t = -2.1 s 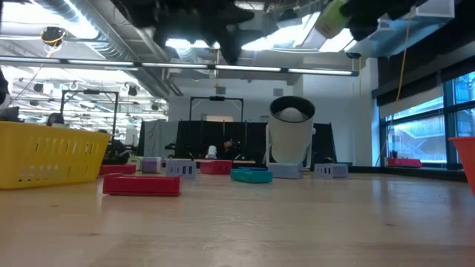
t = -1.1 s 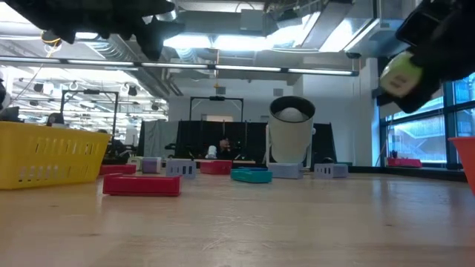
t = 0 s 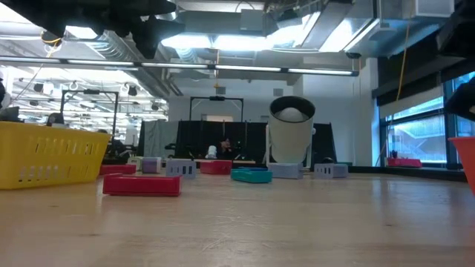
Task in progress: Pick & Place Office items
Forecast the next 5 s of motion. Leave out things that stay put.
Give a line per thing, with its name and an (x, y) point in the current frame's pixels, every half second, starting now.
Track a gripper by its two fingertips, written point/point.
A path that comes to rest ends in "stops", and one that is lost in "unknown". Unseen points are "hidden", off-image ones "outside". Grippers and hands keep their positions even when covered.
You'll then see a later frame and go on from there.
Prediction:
robot's left gripper: (184, 28)/(175, 9) (185, 29)/(177, 10) (185, 33)/(178, 15) (184, 35)/(177, 17) (184, 35)/(177, 17) (183, 39)/(175, 21) (185, 51)/(184, 37) (183, 57)/(185, 47) (183, 58)/(185, 49) (182, 59)/(184, 50) (181, 62)/(183, 54)
robot's right gripper: outside outside outside outside outside outside/(447, 103) (354, 95)/(367, 96) (327, 125)/(348, 125) (327, 154)/(341, 148) (335, 146)/(329, 135) (339, 152)/(331, 140)

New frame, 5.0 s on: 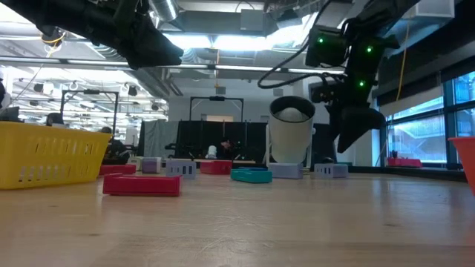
lavender slotted box: (331, 171) (331, 171) (331, 171) (331, 171) (332, 171) (341, 171) (352, 172) stops
robot's right gripper: (339, 152)/(331, 140) (349, 172)/(333, 158) (339, 168)/(324, 157) (333, 169)/(319, 160) (332, 171)/(318, 163) (334, 180)/(323, 173) (335, 177)/(326, 170) (343, 152)/(330, 150) (365, 148)/(344, 147) (367, 148)/(342, 147) (373, 159)/(345, 156)

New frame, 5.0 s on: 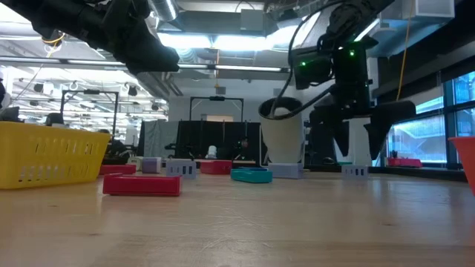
lavender slotted box: (355, 172) (355, 172) (373, 169) (378, 168) (379, 168) (385, 168) (351, 157) (286, 117) (284, 53) (339, 18) (407, 22)
robot's left gripper: (179, 69)/(178, 61) (179, 69)/(178, 61) (179, 69)/(178, 61) (179, 69)/(178, 61) (179, 68)/(178, 60) (179, 68)/(178, 60) (180, 66)/(179, 57) (182, 58)/(180, 48) (187, 27)/(188, 13) (189, 5)/outside (189, 2)/outside
robot's right gripper: (373, 159)/(345, 156) (367, 160)/(340, 157) (377, 172)/(347, 169) (382, 173)/(354, 168) (388, 173)/(364, 170) (386, 172)/(376, 170) (362, 167)/(359, 169) (275, 123)/(279, 132) (260, 18)/(261, 26) (336, 9)/(334, 22) (396, 11)/(388, 28)

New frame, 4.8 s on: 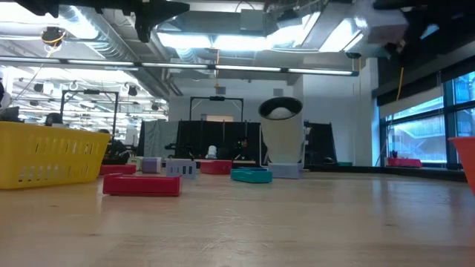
lavender slotted box: (381, 23) (448, 21) hidden hidden hidden hidden hidden hidden hidden hidden hidden
robot's left gripper: (189, 6)/outside outside outside outside (189, 4)/outside (213, 20)/(212, 10) (246, 82)/(245, 84) (274, 101)/(271, 103) (271, 128)/(267, 130) (277, 138)/(274, 143) (278, 148)/(274, 154)
robot's right gripper: (374, 9)/(368, 26) (448, 1)/(432, 22) outside outside outside (472, 4)/(442, 47) (378, 35)/(377, 55) (381, 53)/(380, 71) (376, 56)/(376, 71) (367, 62)/(368, 76) (364, 61)/(364, 74)

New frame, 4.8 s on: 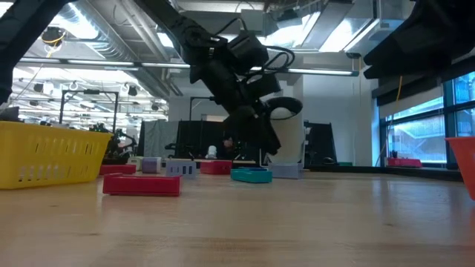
teal case: (252, 176) (252, 176) (252, 176) (252, 176) (252, 176) (252, 176) (250, 176) (248, 176) (244, 162) (230, 110) (198, 54)
robot's left gripper: (278, 147)/(274, 152) (272, 126)/(269, 132) (244, 121)/(225, 125) (256, 151)/(235, 159) (255, 164)/(234, 172) (261, 164)/(240, 172) (260, 177)/(239, 185) (255, 182)/(238, 188) (253, 163)/(242, 169) (252, 106)/(244, 107) (210, 54)/(204, 45)
robot's right gripper: (364, 63)/(364, 76) (361, 61)/(362, 75) (362, 60)/(362, 74) (361, 57)/(360, 71) (361, 54)/(359, 69) (361, 52)/(359, 67) (361, 49)/(358, 65) (360, 47)/(358, 64) (360, 46)/(358, 64) (362, 46)/(358, 62) (340, 38)/(342, 57)

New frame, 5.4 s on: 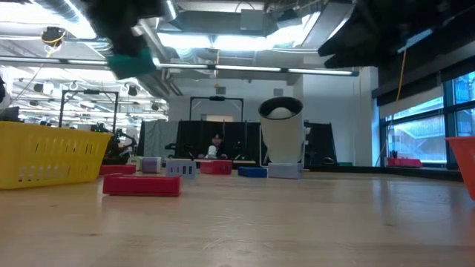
teal case: (131, 64) (31, 95) (15, 131) (19, 148) (20, 153) stops
lavender box: (285, 171) (285, 171) (285, 171) (285, 171) (285, 171) (285, 171) (285, 171) (285, 169) (284, 163) (284, 156) (289, 134)
robot's left gripper: (143, 70)/(137, 58) (54, 105)/(39, 93) (44, 143)/(26, 139) (48, 144)/(25, 139) (47, 144)/(21, 139) (48, 144)/(22, 139) (47, 144)/(21, 139) (38, 144)/(9, 137) (50, 126)/(20, 115) (61, 115)/(35, 103) (78, 116)/(58, 105)
robot's right gripper: (318, 55)/(325, 66) (306, 66)/(315, 76) (311, 110)/(322, 113) (302, 154)/(317, 153) (295, 153)/(308, 152) (291, 160)/(304, 160) (288, 164)/(301, 163) (282, 170)/(295, 170) (278, 176)/(288, 176) (278, 175)/(285, 174) (287, 132)/(293, 135)

